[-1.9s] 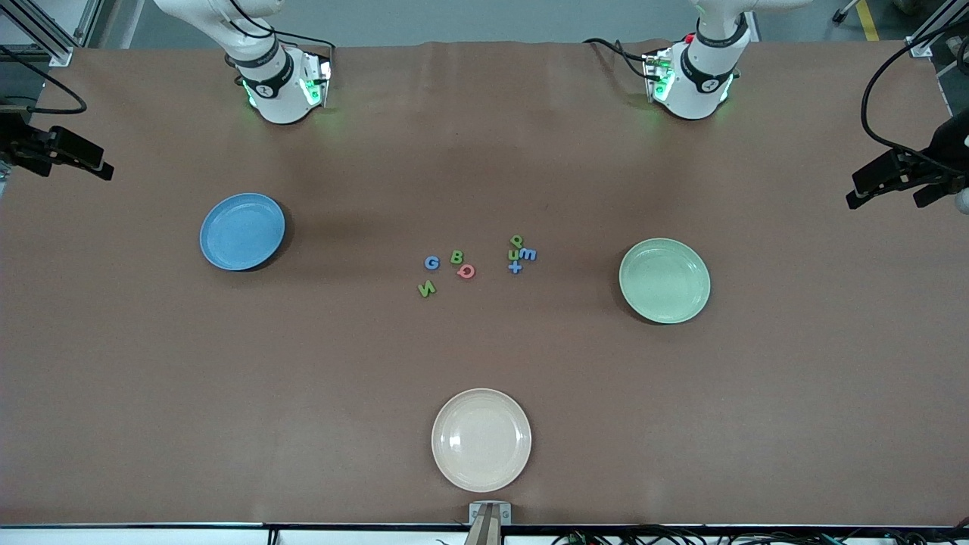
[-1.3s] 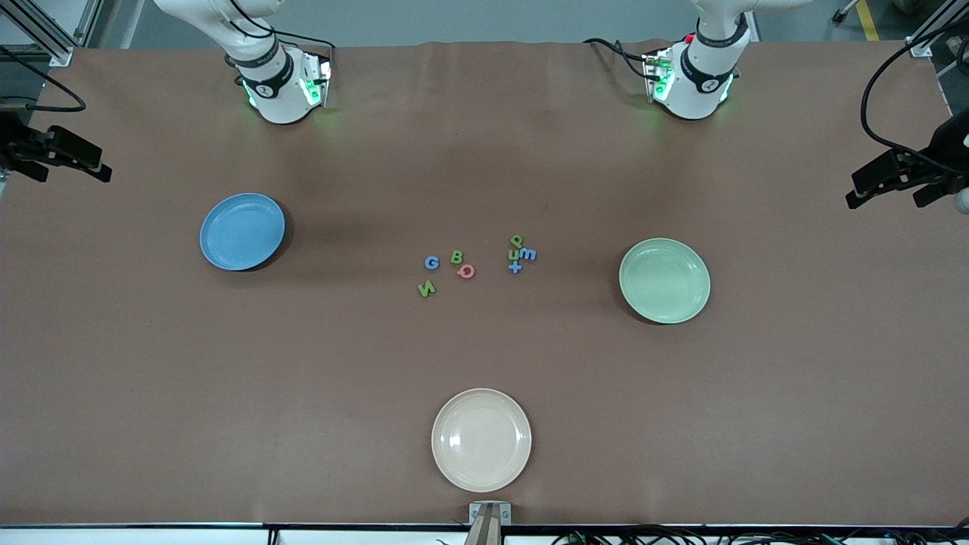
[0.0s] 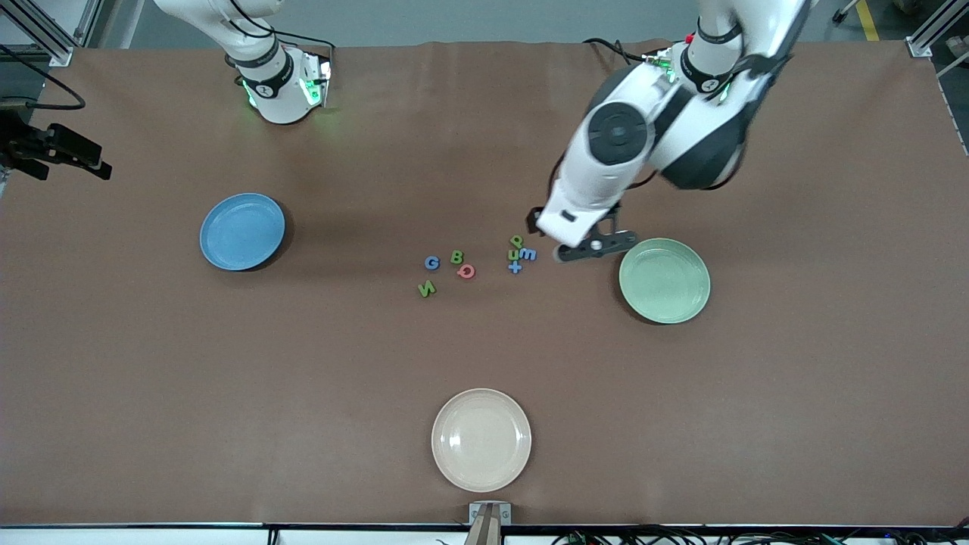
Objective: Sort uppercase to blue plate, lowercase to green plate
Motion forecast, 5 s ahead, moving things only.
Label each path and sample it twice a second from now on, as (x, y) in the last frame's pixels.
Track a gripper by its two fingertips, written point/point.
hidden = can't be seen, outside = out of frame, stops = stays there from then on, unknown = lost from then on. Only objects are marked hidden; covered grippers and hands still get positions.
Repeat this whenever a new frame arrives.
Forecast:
robot's left gripper: (545, 233)/(591, 223) (516, 258)/(557, 251) (501, 273)/(539, 270) (498, 272)/(526, 271) (498, 270)/(523, 270) (502, 270)/(522, 269) (506, 271)/(519, 271) (521, 288)/(535, 287) (587, 279)/(602, 278) (640, 264)/(655, 263) (640, 256)/(654, 255)
robot's right gripper: (51, 175)/(109, 174) (51, 174)/(109, 174) (41, 172)/(100, 172) (48, 180)/(105, 181) (59, 213)/(111, 217) (75, 237)/(122, 240) (105, 236)/(145, 240) (126, 230)/(161, 232) (152, 230)/(181, 233) (171, 227)/(197, 231) (183, 226)/(207, 229)

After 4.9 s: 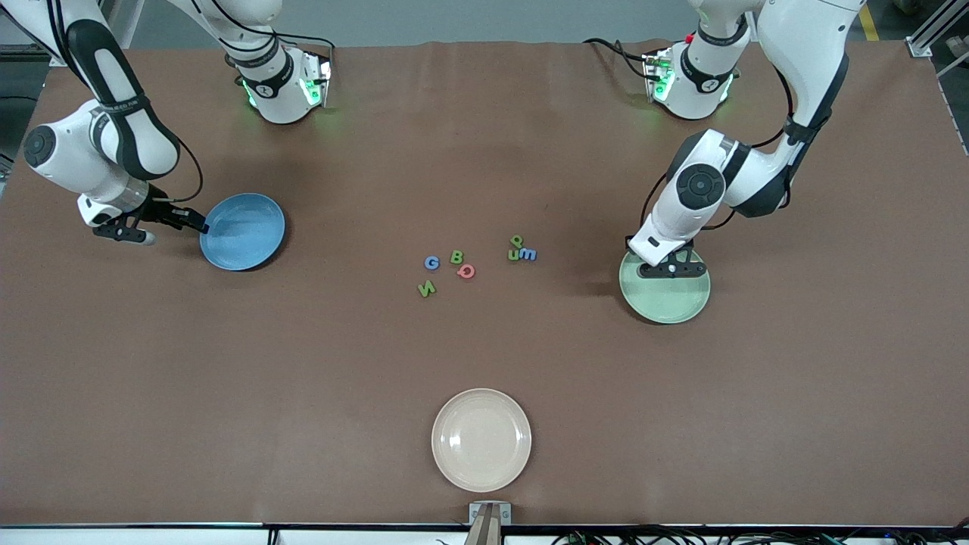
robot's left gripper: (641, 256)/(655, 256) (640, 258)/(654, 258) (640, 261)/(659, 260) (610, 268)/(649, 262) (553, 277)/(581, 251) (522, 278)/(535, 243) (513, 267)/(526, 233) (522, 271)/(533, 240) (521, 268)/(528, 250) (522, 265)/(526, 255) (535, 277)/(539, 267)
robot's right gripper: (180, 226)/(204, 229) (190, 226)/(210, 230) (197, 228)/(217, 231) (203, 225)/(224, 228) (310, 211)/(332, 222) (378, 212)/(397, 228) (412, 230)/(428, 248) (426, 243)/(441, 262) (425, 250)/(440, 269) (426, 256)/(442, 273) (422, 259)/(440, 275)

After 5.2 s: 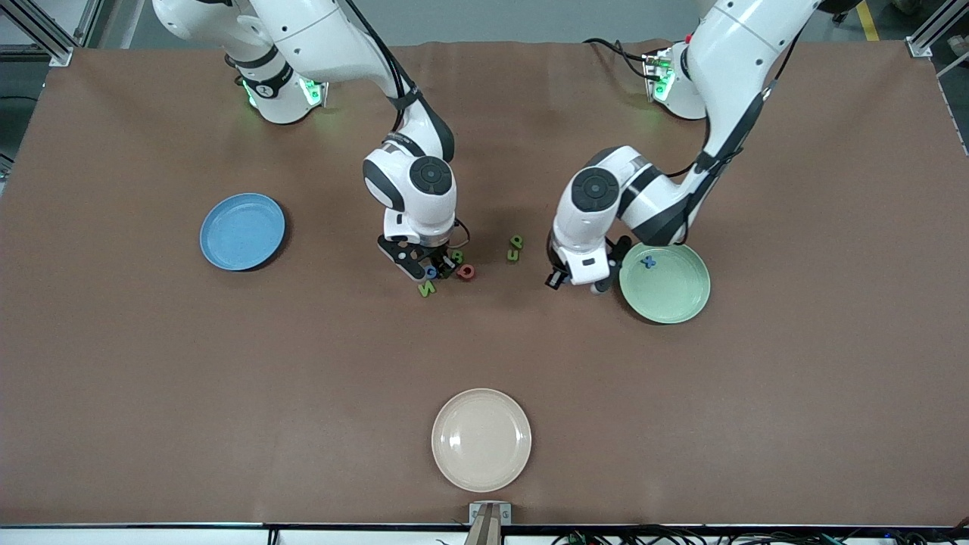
blue uppercase G: (430, 272) (430, 272) (430, 272) hidden hidden hidden hidden (253, 249) stops
robot's left gripper: (557, 282)/(562, 272) (619, 273)/(628, 267) (666, 267)/(677, 262) (671, 266)/(682, 262) (670, 271)/(689, 264) (631, 273)/(670, 266) (552, 253)/(593, 256) (507, 231)/(544, 239) (501, 223)/(531, 231) (500, 233)/(531, 239) (501, 237)/(526, 242)
robot's right gripper: (422, 259)/(439, 275) (421, 262)/(439, 277) (426, 267)/(436, 275) (413, 262)/(424, 270) (365, 249)/(378, 256) (290, 230)/(304, 236) (224, 227)/(240, 230) (213, 228)/(241, 234) (229, 228)/(271, 238) (284, 236)/(326, 245) (345, 257)/(387, 264)

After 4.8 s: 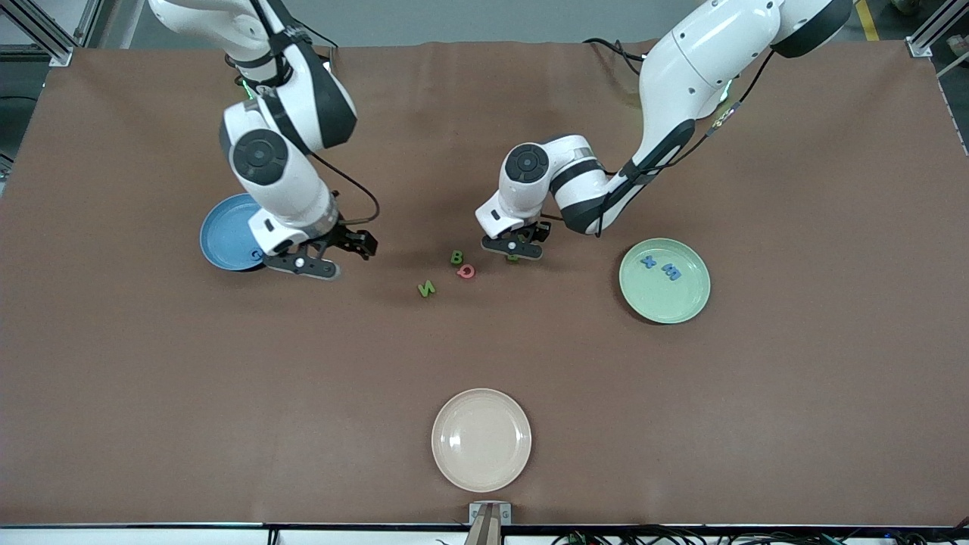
robot's left gripper: (500, 236)/(527, 242) (504, 239)/(522, 241) (507, 240)/(518, 242) (514, 247)/(526, 249) (549, 251)/(561, 252) (615, 263)/(628, 264) (641, 275)/(654, 276) (643, 282)/(656, 284) (637, 283)/(662, 286) (605, 278)/(645, 284) (558, 262)/(599, 268)
robot's right gripper: (323, 247)/(366, 255) (369, 271)/(411, 275) (392, 281)/(432, 284) (403, 289)/(440, 291) (405, 290)/(437, 291) (406, 288)/(437, 289) (407, 287)/(435, 288) (423, 288)/(430, 288) (425, 287)/(425, 287) (415, 283)/(428, 285) (392, 283)/(428, 299)

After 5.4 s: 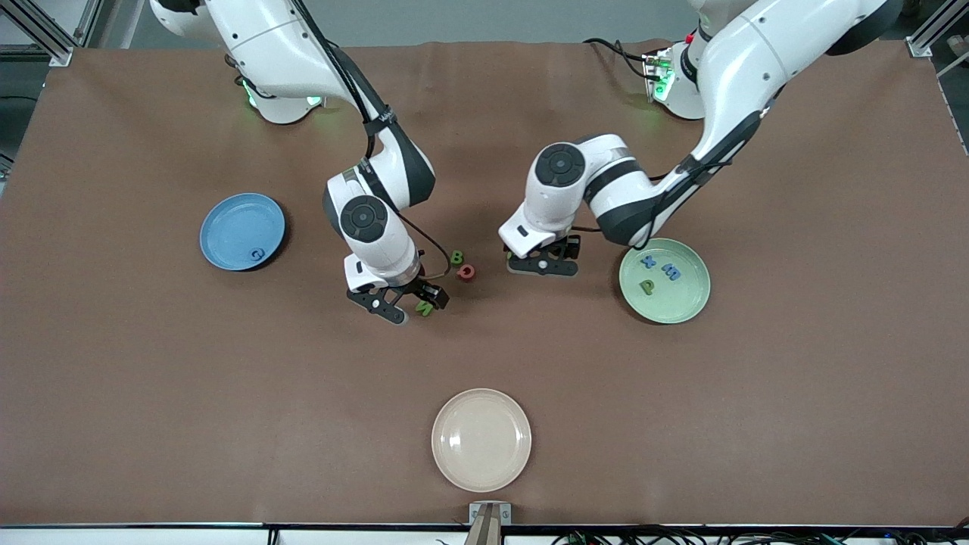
robot's left gripper: (518, 258)/(556, 261) (499, 261)/(532, 263) (499, 263)/(522, 263) (504, 263)/(521, 264) (505, 263)/(521, 263) (508, 263)/(518, 263) (518, 267)/(528, 266) (572, 265)/(583, 264) (640, 283)/(651, 283) (663, 292)/(674, 293) (660, 294)/(674, 295)
robot's right gripper: (403, 288)/(437, 305) (400, 292)/(434, 310) (381, 305)/(415, 325) (383, 303)/(417, 322) (392, 302)/(423, 323) (397, 305)/(428, 325) (412, 297)/(443, 316) (407, 300)/(438, 319) (410, 304)/(435, 319) (417, 309)/(430, 317) (404, 304)/(417, 313)

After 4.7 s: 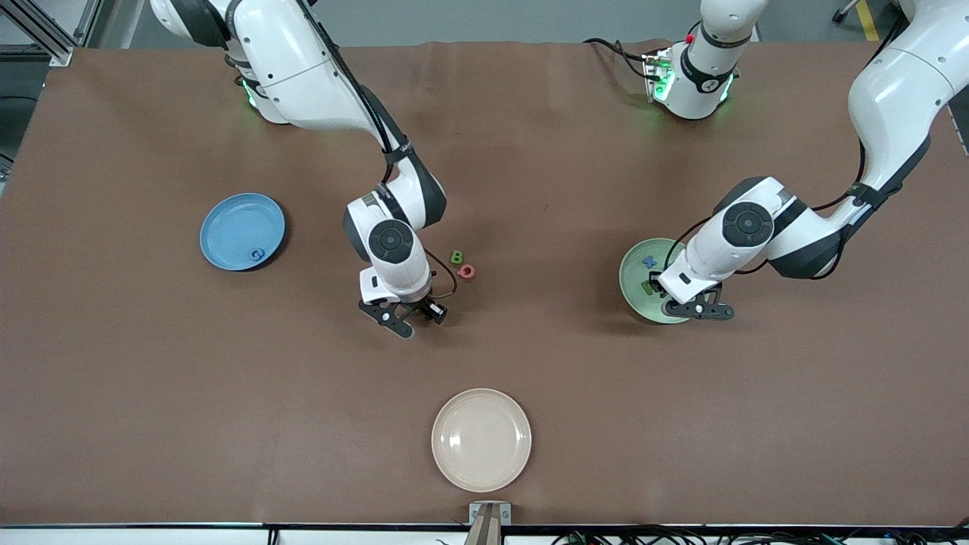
green uppercase N: (419, 309) (395, 301) stops
robot's left gripper: (663, 295)/(674, 296) (656, 294)/(683, 298) (655, 300)/(696, 305) (657, 302)/(698, 307) (652, 296)/(691, 301) (667, 288)/(706, 294) (699, 275)/(740, 283) (769, 262)/(818, 264) (824, 239)/(881, 237) (877, 240)/(941, 237) (894, 237)/(959, 236)
robot's right gripper: (416, 308)/(429, 317) (379, 299)/(391, 307) (325, 280)/(326, 280) (317, 269)/(317, 269) (317, 268)/(317, 268) (330, 285)/(344, 295) (362, 293)/(390, 317) (376, 292)/(403, 315) (385, 288)/(409, 307) stops

